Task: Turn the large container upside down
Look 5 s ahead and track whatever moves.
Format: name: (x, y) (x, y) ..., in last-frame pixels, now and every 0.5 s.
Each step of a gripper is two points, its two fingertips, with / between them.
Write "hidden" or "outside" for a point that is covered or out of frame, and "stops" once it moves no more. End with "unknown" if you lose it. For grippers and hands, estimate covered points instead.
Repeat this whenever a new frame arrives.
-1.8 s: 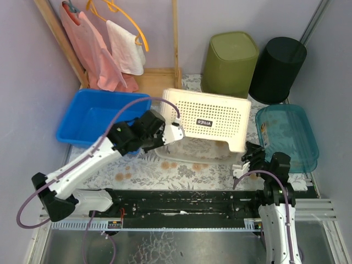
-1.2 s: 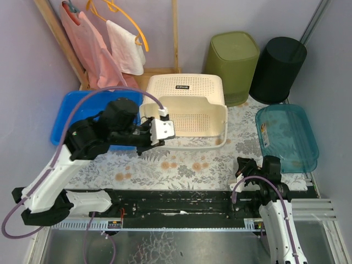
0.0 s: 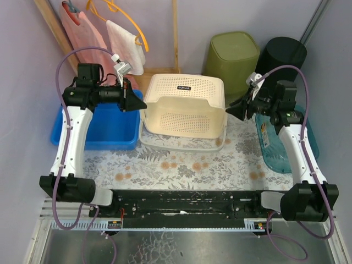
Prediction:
cream perforated laundry basket: (184, 109) (183, 109) (186, 111) (185, 111) (186, 114) (190, 122) (194, 124) (197, 124) (195, 122) (191, 119) (190, 119)
robot's left gripper: (147, 106)/(147, 106) (153, 86)/(153, 86) (161, 99)/(161, 100) (160, 111)/(160, 111) (161, 123)/(162, 123) (170, 148)/(170, 149) (173, 158)/(173, 159) (175, 159)/(175, 160) (173, 167)/(173, 168) (171, 143)/(171, 144) (136, 112)/(137, 112)
robot's right gripper: (226, 110)/(229, 105) (219, 87)/(222, 85) (203, 107)/(205, 104) (204, 122)/(204, 121) (208, 144)/(208, 144) (212, 135)/(212, 135) (216, 130)/(216, 130) (219, 101)/(219, 101) (214, 89)/(214, 89) (223, 126)/(225, 119) (237, 152)/(244, 140)

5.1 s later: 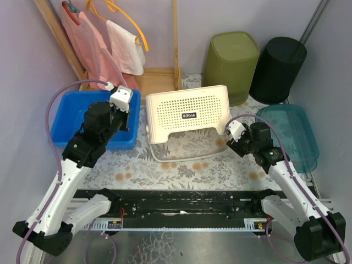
cream perforated laundry basket: (189, 119) (185, 109) (185, 104) (190, 103) (188, 103) (188, 103) (188, 103) (188, 103) (188, 102) (193, 108) (198, 122)
robot's left gripper: (129, 111)/(130, 111) (121, 111)/(121, 112) (122, 113)/(122, 114) (138, 122)/(139, 122) (142, 119)/(157, 135) (137, 129)/(156, 137) (157, 140)/(170, 152) (155, 132)/(168, 145) (159, 131)/(171, 142) (166, 120)/(170, 123) (166, 120)/(169, 121)
robot's right gripper: (235, 146)/(244, 135) (225, 129)/(229, 126) (218, 105)/(218, 105) (221, 96)/(222, 95) (228, 114)/(238, 102) (235, 118)/(247, 108) (236, 122)/(249, 112) (237, 122)/(250, 112) (237, 121)/(250, 112) (238, 123)/(251, 113) (240, 118)/(253, 106)

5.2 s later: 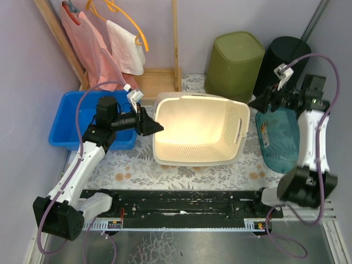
cream perforated laundry basket: (200, 129) (193, 117) (176, 107) (174, 126) (190, 129) (199, 123) (199, 120) (200, 117) (205, 127) (204, 125) (200, 123)
robot's left gripper: (161, 124)/(164, 127) (155, 127)/(158, 132) (149, 99)/(153, 105) (172, 104)/(174, 109) (202, 116)/(203, 121) (217, 114)/(217, 121) (209, 106)/(211, 129) (126, 27)/(158, 49) (72, 60)/(107, 69) (78, 68)/(111, 76) (83, 67)/(115, 75)
robot's right gripper: (248, 104)/(255, 99) (245, 116)/(250, 104) (241, 118)/(247, 107) (238, 106)/(245, 99) (239, 103)/(249, 93) (262, 99)/(280, 86) (251, 99)/(266, 82) (224, 92)/(231, 69) (189, 97)/(189, 74) (200, 64)/(212, 36) (225, 122)/(225, 98)

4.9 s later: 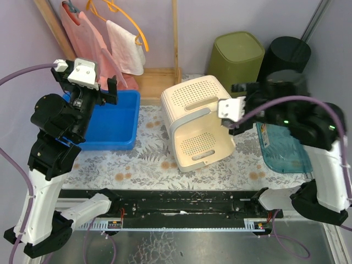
cream perforated laundry basket: (200, 123) (202, 123) (199, 121) (199, 123) (210, 142) (210, 134) (211, 130) (210, 127) (208, 127) (207, 126) (207, 122)
robot's left gripper: (83, 68)/(115, 75) (86, 76)/(115, 82) (89, 82)/(117, 89) (94, 83)/(122, 91) (101, 74)/(126, 81) (124, 99)/(140, 102) (144, 127)/(150, 125) (160, 133)/(169, 130) (163, 124)/(169, 122) (168, 119)/(169, 118) (165, 119)/(168, 120)
robot's right gripper: (227, 115)/(229, 90) (217, 121)/(213, 101) (202, 114)/(199, 103) (195, 104)/(194, 96) (230, 99)/(233, 95) (238, 119)/(243, 118) (250, 120)/(254, 121) (245, 120)/(249, 121) (243, 121)/(247, 122) (241, 122)/(245, 123) (241, 125)/(245, 122)

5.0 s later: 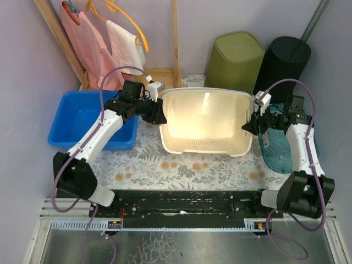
cream perforated laundry basket: (207, 122) (200, 126) (196, 130) (203, 142) (201, 124) (201, 114) (200, 112) (198, 111) (199, 111) stops
robot's left gripper: (164, 120)/(168, 121) (157, 121)/(159, 124) (151, 125)/(154, 129) (157, 134)/(158, 136) (154, 121)/(156, 122) (157, 112)/(159, 113) (157, 112)/(159, 113) (155, 111)/(157, 112) (156, 112)/(158, 113) (156, 113)/(158, 115) (152, 111)/(166, 121)
robot's right gripper: (241, 128)/(245, 124) (234, 163)/(234, 156) (231, 157)/(231, 157) (251, 146)/(252, 134) (247, 147)/(249, 134) (243, 150)/(246, 138) (242, 134)/(245, 122) (237, 135)/(239, 124) (237, 139)/(239, 127) (232, 132)/(233, 126) (233, 136)/(233, 129)

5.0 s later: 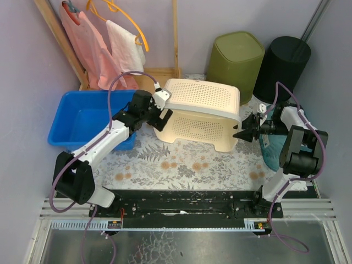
cream perforated laundry basket: (199, 114) (196, 120) (193, 127) (194, 127) (191, 128) (191, 128) (194, 129) (209, 128) (225, 122) stops
robot's left gripper: (153, 111)/(167, 122) (137, 83)/(145, 96) (160, 64)/(162, 62) (190, 84)/(192, 82) (164, 78)/(175, 80) (109, 99)/(126, 96) (138, 87)/(157, 92) (151, 86)/(168, 92) (169, 113)/(185, 121) (180, 122)/(190, 133) (112, 72)/(130, 77)
robot's right gripper: (233, 136)/(233, 129) (234, 140)/(235, 133) (232, 151)/(233, 143) (238, 157)/(237, 140) (250, 136)/(254, 117) (242, 110)/(253, 101) (227, 149)/(229, 129) (207, 173)/(207, 154) (218, 167)/(222, 149) (234, 162)/(242, 143) (236, 156)/(246, 137)

